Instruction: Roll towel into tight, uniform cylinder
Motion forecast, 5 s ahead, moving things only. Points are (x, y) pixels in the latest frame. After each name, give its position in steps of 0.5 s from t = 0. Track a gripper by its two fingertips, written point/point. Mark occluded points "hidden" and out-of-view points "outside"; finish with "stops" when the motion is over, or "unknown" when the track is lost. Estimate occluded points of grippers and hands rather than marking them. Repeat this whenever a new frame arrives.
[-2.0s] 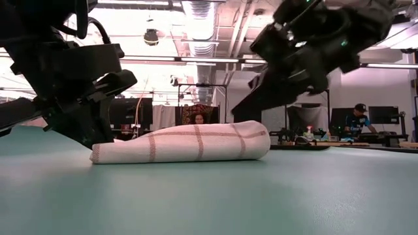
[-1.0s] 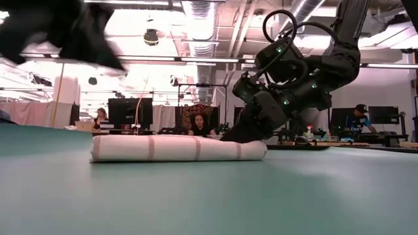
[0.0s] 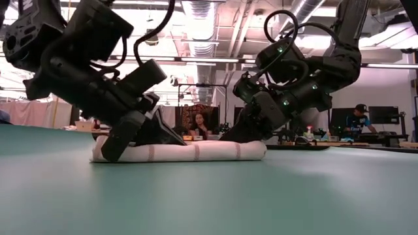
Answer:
white towel with red stripes: (178, 151) (182, 151) (185, 151) (188, 151) (190, 152) (191, 152) (191, 153) (190, 154) (188, 154) stops
right gripper: (222, 142)/(218, 140) (228, 141)/(224, 138) (234, 139)/(230, 137) (239, 117)/(235, 114) (246, 93)/(239, 89) (258, 114)/(244, 106) (266, 136)/(250, 120) (265, 148)/(249, 131) (265, 160)/(247, 140) (272, 163)/(252, 142) (291, 167)/(264, 143)

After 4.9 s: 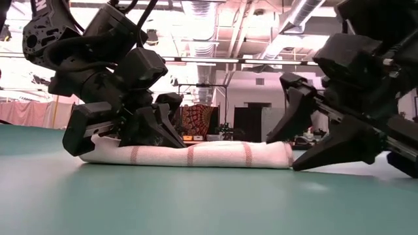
white towel with red stripes: (187, 154) (185, 153) (183, 153) (173, 151) (178, 150) (180, 148) (180, 146) (181, 144) (175, 145) (178, 142) (180, 142)
left gripper: (182, 149)/(187, 148) (182, 149)/(187, 148) (182, 149)/(187, 148) (176, 148)/(182, 146) (156, 141)/(161, 139) (143, 141)/(148, 138) (131, 142)/(138, 140) (120, 143)/(127, 141) (107, 139)/(114, 137) (107, 106)/(113, 103) (112, 97)/(118, 93)
right gripper: (293, 168)/(266, 143) (281, 165)/(258, 142) (275, 161)/(267, 140) (262, 157)/(262, 141) (267, 156)/(270, 138) (268, 149)/(270, 135) (269, 140)/(268, 131) (269, 131)/(266, 128) (265, 137)/(264, 134) (264, 140)/(263, 137) (265, 141)/(263, 137)

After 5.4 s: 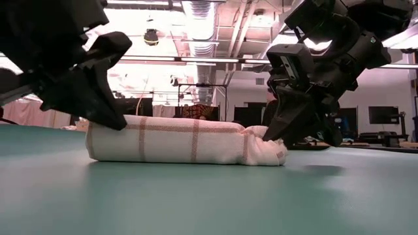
white towel with red stripes: (182, 142) (188, 141) (194, 144) (196, 146) (196, 145) (197, 143) (196, 144) (194, 147) (192, 149) stops
left gripper: (120, 131)/(127, 125) (134, 123)/(139, 118) (136, 136)/(142, 133) (136, 145)/(141, 142) (135, 145)/(140, 142) (135, 145)/(140, 142) (132, 145)/(138, 142) (122, 144)/(128, 141) (142, 141)/(149, 138) (198, 134)/(204, 131) (206, 146)/(211, 144)
right gripper: (265, 141)/(263, 138) (265, 141)/(263, 138) (265, 141)/(263, 138) (265, 141)/(263, 138) (273, 142)/(268, 137) (284, 130)/(275, 124) (255, 101)/(251, 97) (248, 130)/(244, 126) (245, 146)/(240, 142) (245, 146)/(240, 142) (248, 140)/(243, 137)

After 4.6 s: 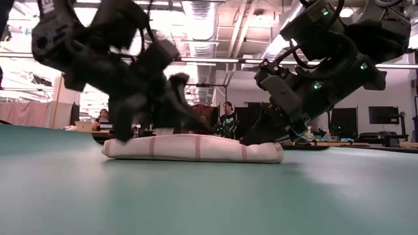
white towel with red stripes: (192, 149) (194, 150) (194, 149) (193, 149) (191, 148) (190, 146) (181, 145) (177, 146) (173, 145) (165, 142) (158, 139)
left gripper: (205, 133)/(211, 131) (206, 146)/(210, 144) (204, 146)/(208, 144) (203, 146)/(208, 144) (202, 146)/(207, 144) (194, 144)/(201, 142) (183, 133)/(189, 130) (173, 136)/(181, 133) (170, 140)/(179, 137) (171, 138)/(180, 135) (173, 136)/(181, 134)
right gripper: (245, 146)/(240, 142) (251, 134)/(245, 131) (268, 110)/(257, 101) (259, 157)/(249, 133) (250, 153)/(254, 135) (251, 139)/(251, 131) (246, 141)/(243, 136) (242, 144)/(239, 139) (237, 143)/(234, 138) (229, 141)/(226, 136) (221, 139)/(218, 134)

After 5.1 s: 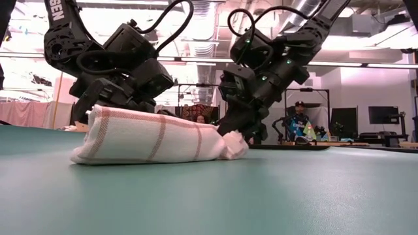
white towel with red stripes: (157, 138) (154, 133) (156, 135) (156, 136) (158, 142) (162, 146) stops
left gripper: (173, 136)/(181, 133) (157, 125)/(165, 123) (145, 78)/(150, 77) (148, 107)/(154, 103) (135, 131)/(141, 128) (119, 145)/(126, 142) (117, 145)/(124, 142) (115, 145)/(123, 142) (118, 136)/(125, 133) (128, 114)/(133, 110) (129, 117)/(133, 112)
right gripper: (219, 139)/(216, 133) (221, 140)/(219, 134) (221, 140)/(219, 135) (221, 140)/(219, 135) (221, 140)/(219, 135) (220, 140)/(217, 135) (214, 135)/(211, 131) (208, 131)/(204, 127) (205, 131)/(200, 127) (205, 138)/(201, 134) (206, 140)/(201, 137)

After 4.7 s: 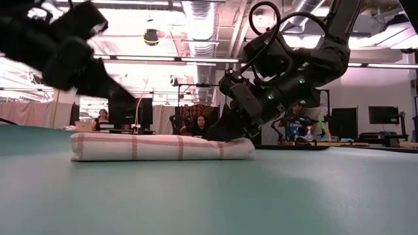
white towel with red stripes: (162, 148) (164, 147) (166, 147) (168, 146) (168, 146) (168, 147) (173, 148) (184, 148) (194, 148) (198, 150) (198, 150)
left gripper: (132, 105)/(137, 101) (127, 125)/(131, 120) (121, 145)/(125, 138) (117, 152)/(121, 146) (118, 134)/(122, 128) (126, 126)/(130, 122) (133, 143)/(137, 140) (143, 143)/(147, 141) (153, 144)/(157, 142) (155, 144)/(160, 142) (155, 136)/(160, 134)

